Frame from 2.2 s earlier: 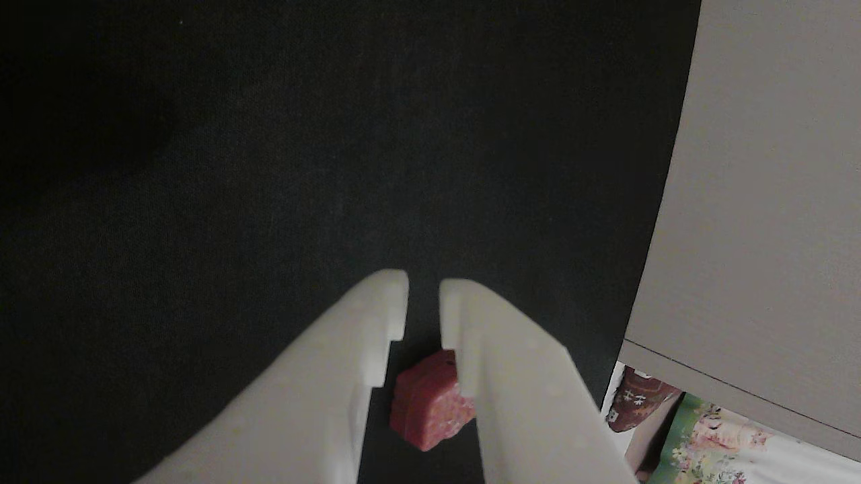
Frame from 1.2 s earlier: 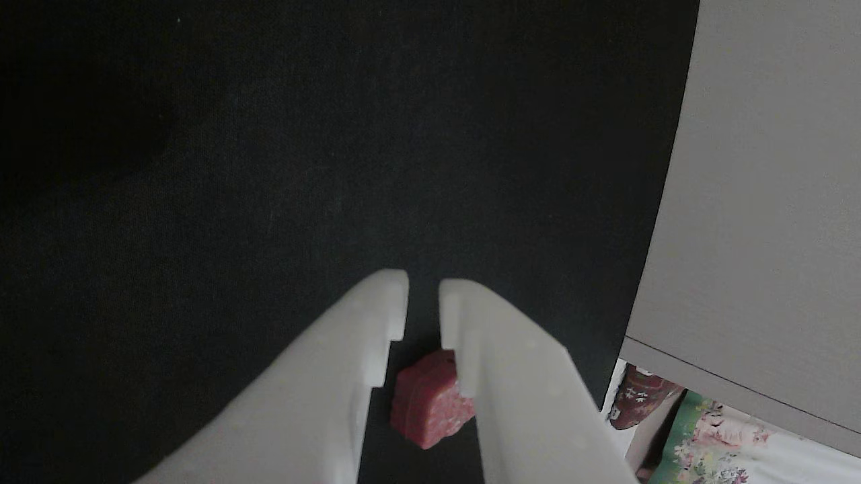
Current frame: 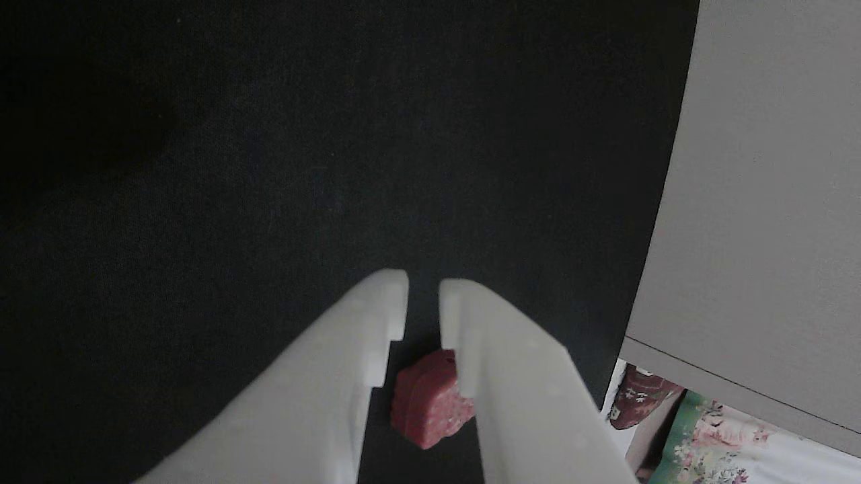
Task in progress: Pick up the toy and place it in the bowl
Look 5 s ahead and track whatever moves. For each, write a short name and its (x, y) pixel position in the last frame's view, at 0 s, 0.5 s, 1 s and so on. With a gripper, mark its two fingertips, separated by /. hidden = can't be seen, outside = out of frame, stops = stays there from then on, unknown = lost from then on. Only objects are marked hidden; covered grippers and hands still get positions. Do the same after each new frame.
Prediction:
pink toy meat block: (437, 397) (429, 384) (363, 345) (257, 269) (291, 59) (285, 9) (315, 67) (356, 105) (398, 132) (413, 136) (460, 143)
white robot gripper: (398, 273)/(449, 282) (398, 273)/(449, 282) (398, 273)/(448, 282) (399, 270)/(449, 279) (402, 253)/(453, 261) (404, 253)/(453, 261) (404, 253)/(453, 261) (404, 253)/(453, 261) (404, 253)/(453, 261) (404, 253)/(453, 261) (404, 253)/(534, 261)

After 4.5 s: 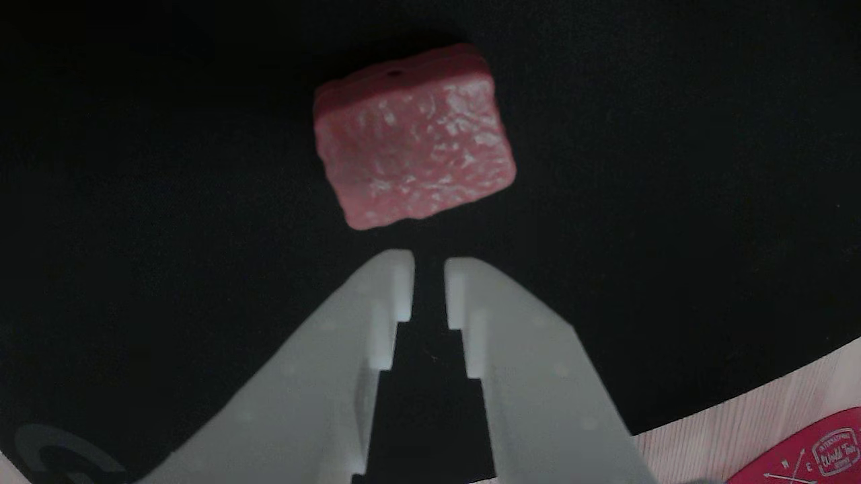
pink toy meat block: (413, 136) (460, 143) (507, 149) (543, 168) (556, 193) (566, 215) (583, 255) (571, 270) (540, 268) (521, 267) (520, 268)
white robot gripper: (404, 253)/(453, 261) (404, 253)/(534, 261) (404, 253)/(614, 262) (404, 253)/(689, 265) (404, 253)/(730, 270) (404, 253)/(730, 270) (404, 253)/(730, 270) (401, 252)/(707, 269) (398, 252)/(669, 266) (395, 251)/(645, 265) (393, 252)/(643, 267)

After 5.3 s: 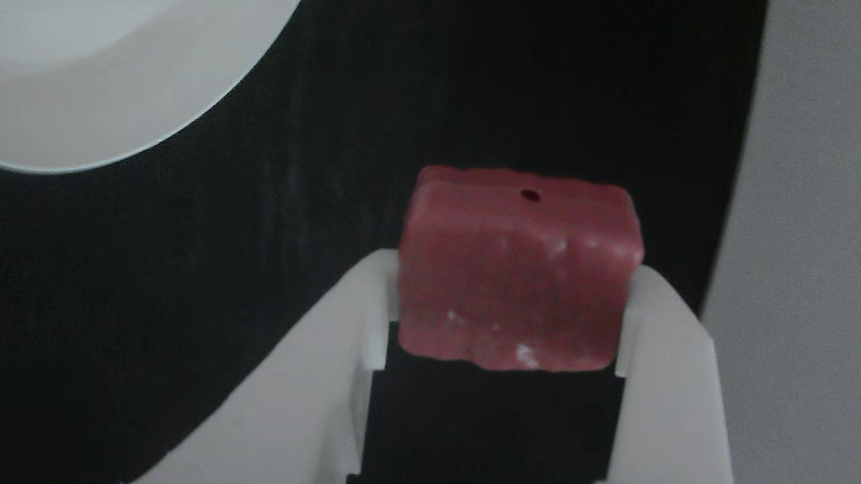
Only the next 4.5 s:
pink toy meat block: (518, 269) (520, 270) (522, 271) (476, 257) (358, 222) (287, 200) hidden hidden hidden hidden
white robot gripper: (391, 253)/(642, 269) (394, 254)/(645, 268) (396, 255)/(649, 267) (397, 256)/(618, 265) (398, 256)/(534, 263) (399, 258)/(475, 265) (401, 262)/(453, 272) (401, 259)/(453, 268) stops

